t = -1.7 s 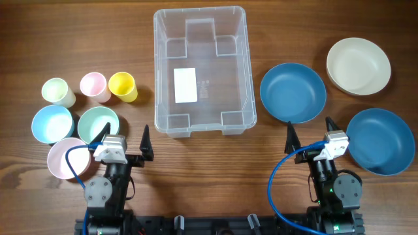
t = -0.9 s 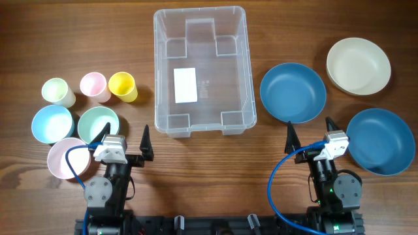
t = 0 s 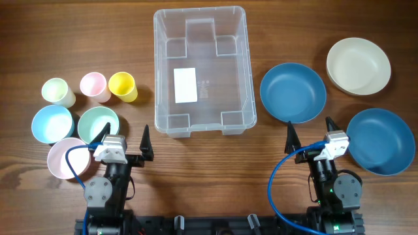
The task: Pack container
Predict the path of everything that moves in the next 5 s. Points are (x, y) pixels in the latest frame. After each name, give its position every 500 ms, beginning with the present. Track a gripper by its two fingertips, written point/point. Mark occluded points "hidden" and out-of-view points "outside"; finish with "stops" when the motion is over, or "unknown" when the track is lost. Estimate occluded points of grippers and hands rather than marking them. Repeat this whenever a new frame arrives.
large cream bowl: (359, 66) (359, 66) (359, 66) (359, 66) (359, 66) (359, 65) (359, 63) (371, 34) (299, 40) (227, 45) (201, 59)
robot's left gripper: (110, 124)/(145, 126) (100, 123)/(136, 120) (94, 117)/(131, 108) (95, 117)/(132, 108) (95, 117)/(132, 108) (95, 117)/(132, 108) (95, 117)/(132, 108) (95, 117)/(132, 108) (78, 119)/(115, 105) (59, 106)/(96, 87) (60, 107)/(96, 88)
robot's right gripper: (291, 123)/(326, 118) (295, 110)/(327, 111) (307, 78)/(341, 84) (399, 48)/outside (382, 72)/(401, 89) (376, 80)/(385, 88) (380, 83)/(380, 83) (398, 49)/(398, 49) (267, 20)/(268, 20) (234, 37)/(234, 37) (221, 42)/(234, 40)

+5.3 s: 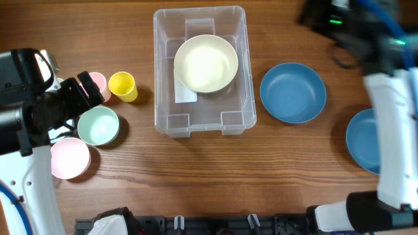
large dark blue bowl: (293, 93) (293, 93) (294, 88) (294, 84) (271, 45) (233, 33) (201, 54) (208, 63) stops
large dark blue bowl: (380, 142) (380, 142) (380, 142) (380, 142) (380, 142) (380, 142) (380, 142) (380, 142) (380, 142) (379, 141) (376, 131)
robot's right gripper: (295, 3)/(333, 18) (322, 81)/(350, 100) (314, 101)/(324, 108) (317, 102)/(317, 103) (343, 53)/(343, 54) (252, 17)/(253, 17) (223, 46)/(235, 46) (369, 46)/(393, 80) (394, 135)/(401, 171) (370, 155)/(372, 185) (374, 164)/(374, 164)

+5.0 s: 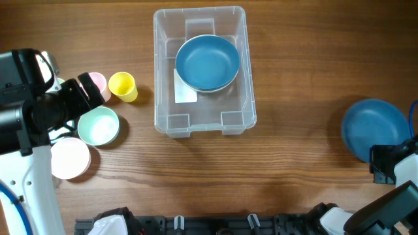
large dark blue bowl: (376, 131) (340, 82) (293, 74) (245, 66) (208, 60) stops
yellow cup: (123, 87) (123, 87) (123, 87) (123, 87) (123, 87) (123, 87) (123, 87) (123, 87) (123, 86) (124, 85) (125, 71)
robot's left gripper: (60, 109)/(97, 90) (61, 109)/(97, 90) (61, 109)/(97, 90) (61, 109)/(97, 90) (61, 110)/(98, 91) (67, 103)/(103, 85) (67, 98)/(102, 80) (106, 72)/(136, 61) (121, 83)/(147, 73) (135, 83)/(137, 82) (139, 75)/(139, 75)
robot's right gripper: (374, 164)/(374, 164) (360, 108)/(360, 108) (270, 36)/(270, 36) (231, 45)/(242, 45) (260, 29)/(295, 33) (374, 57)/(408, 81) (333, 135)/(364, 158) (329, 132)/(359, 154) stops

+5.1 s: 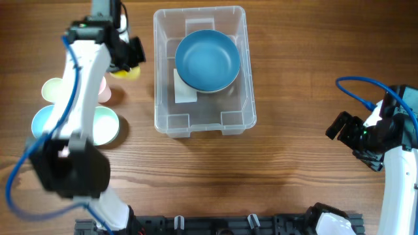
yellow cup: (125, 67) (200, 87) (224, 101) (225, 104) stops
robot's left gripper: (137, 65)/(137, 65) (227, 78)/(227, 78) (236, 105)/(237, 105) (236, 103)/(242, 102) (232, 102)/(243, 101) (75, 77)/(94, 63) (85, 88)/(99, 77) (101, 82)/(115, 73) (110, 82)/(110, 82) (144, 52)/(144, 52) (235, 95)/(235, 95)

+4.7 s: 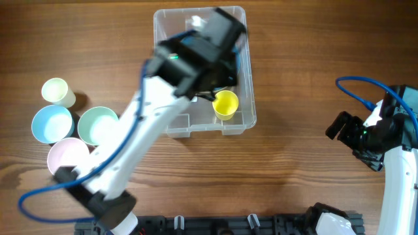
pale green cup: (58, 93) (58, 93) (58, 93) (61, 93) (112, 95) (175, 98) (225, 100) stops
small light blue bowl: (53, 124) (53, 124) (53, 124) (51, 125) (50, 128) (49, 130) (48, 133) hidden hidden hidden hidden
robot's left gripper: (219, 71)/(219, 71) (227, 98)/(246, 98) (78, 67)/(107, 47) (60, 100)/(80, 82) (74, 91)/(74, 91) (186, 53)/(186, 53) (243, 98)/(243, 98) (227, 96)/(243, 98) (69, 87)/(91, 71) (99, 123)/(115, 111) (109, 119)/(114, 115)

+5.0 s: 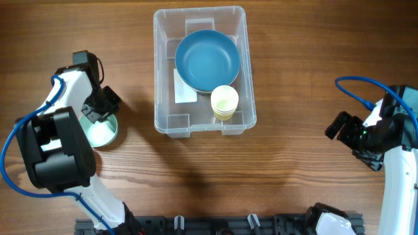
small mint green bowl: (97, 128) (100, 101) (174, 90) (184, 104) (186, 110) stops
small pink bowl: hidden hidden (71, 163) (71, 163) (71, 163) (71, 163) (71, 163) (72, 162) (89, 155) (138, 123) (178, 97)
robot's left gripper: (109, 119)/(114, 115) (118, 94)/(118, 94) (195, 80)/(195, 80) (203, 100)/(203, 100) (198, 101)/(208, 100) (66, 114)/(78, 101) (89, 153)/(100, 138) (88, 158)/(99, 143) (94, 150)/(94, 150) (127, 81)/(127, 81) (202, 93)/(203, 93)

